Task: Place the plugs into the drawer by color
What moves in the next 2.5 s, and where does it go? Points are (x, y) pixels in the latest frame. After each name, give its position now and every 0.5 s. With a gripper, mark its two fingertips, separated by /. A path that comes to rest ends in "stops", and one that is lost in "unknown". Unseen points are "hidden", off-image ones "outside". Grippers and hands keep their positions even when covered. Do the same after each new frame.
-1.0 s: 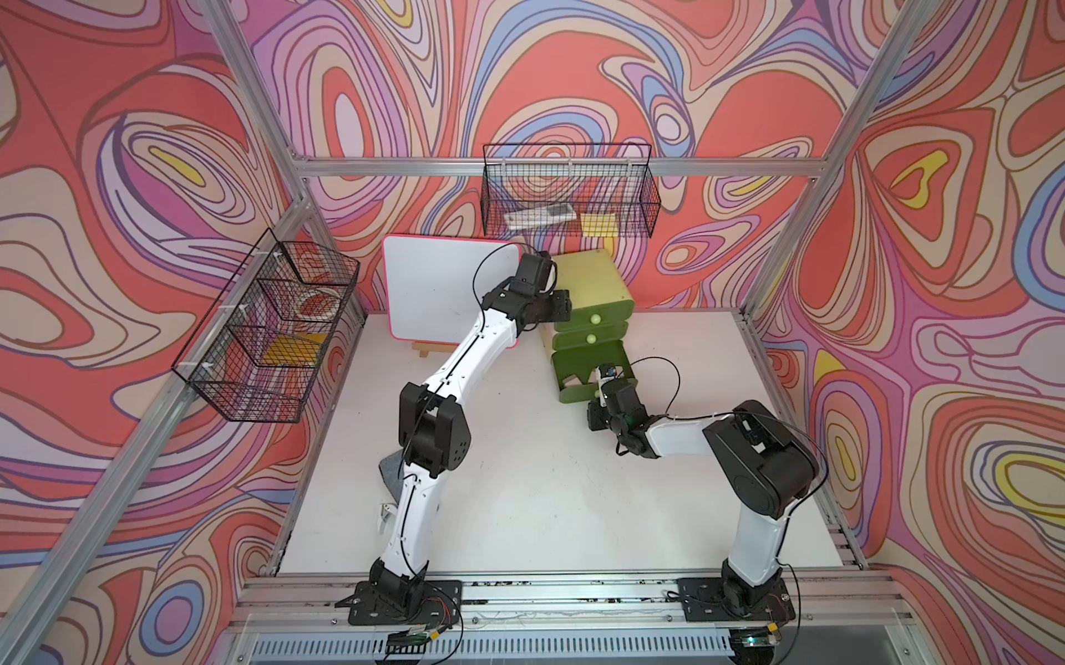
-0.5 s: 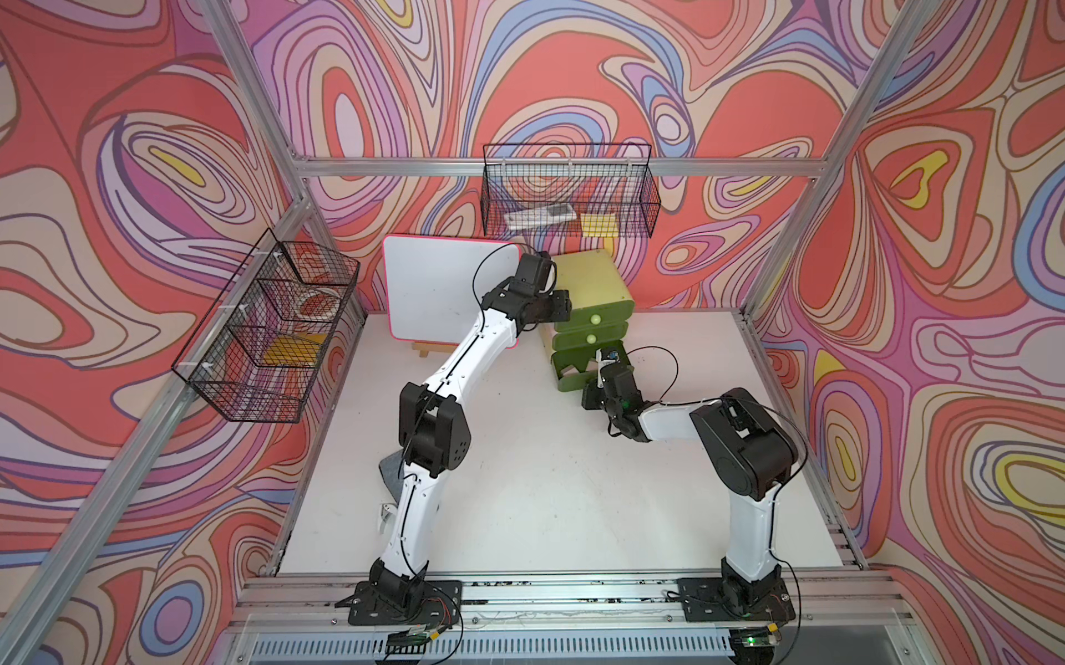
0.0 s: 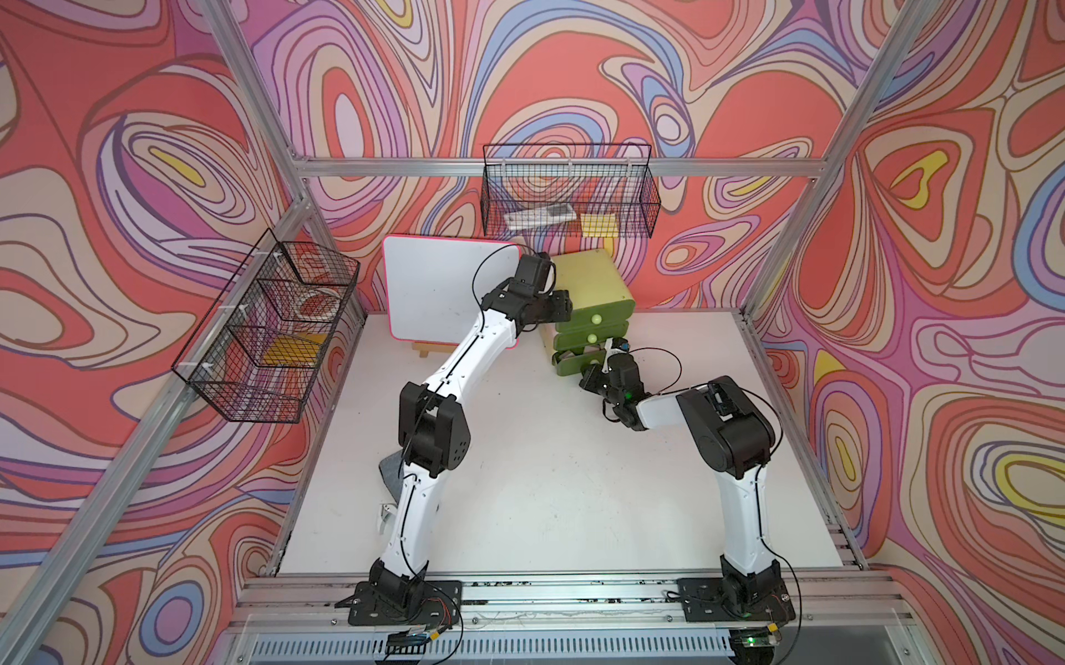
robot's left gripper: (552, 309)/(573, 306) (552, 307)/(572, 304) (492, 331)/(533, 333) (430, 410)/(468, 417) (415, 406)/(453, 406) (415, 403)/(452, 403)
robot's right gripper: (584, 367)/(585, 368) (580, 357)/(581, 358) (631, 347)/(662, 353) (664, 407)/(706, 407) (677, 377)/(716, 381) (674, 381)/(712, 384)

